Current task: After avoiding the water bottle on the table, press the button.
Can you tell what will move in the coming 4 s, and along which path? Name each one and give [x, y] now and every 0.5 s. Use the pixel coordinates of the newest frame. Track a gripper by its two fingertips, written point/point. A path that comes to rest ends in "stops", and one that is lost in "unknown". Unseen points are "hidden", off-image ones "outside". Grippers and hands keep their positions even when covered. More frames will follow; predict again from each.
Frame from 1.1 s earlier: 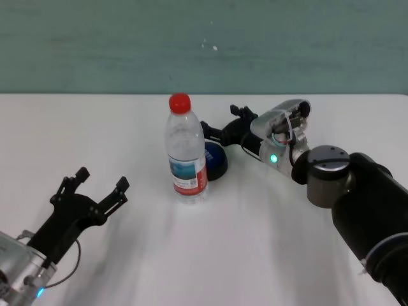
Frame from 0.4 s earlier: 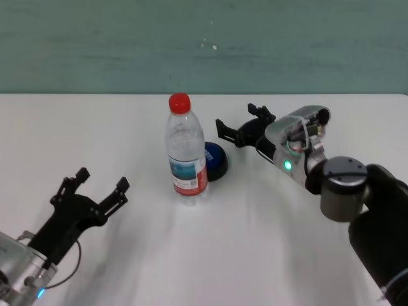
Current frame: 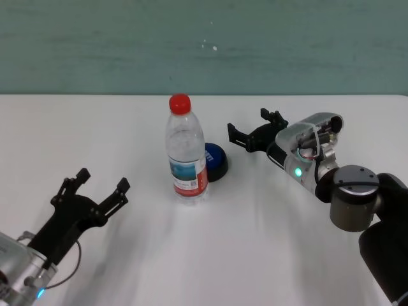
robot's right gripper: [225, 120]/[257, 106] [235, 121]/[267, 108] [238, 121]/[272, 109] [239, 123]/[274, 110] [239, 124]/[275, 111] [236, 129]/[273, 115] [232, 137]/[271, 123] [227, 145]/[265, 132] [224, 150]/[262, 137]

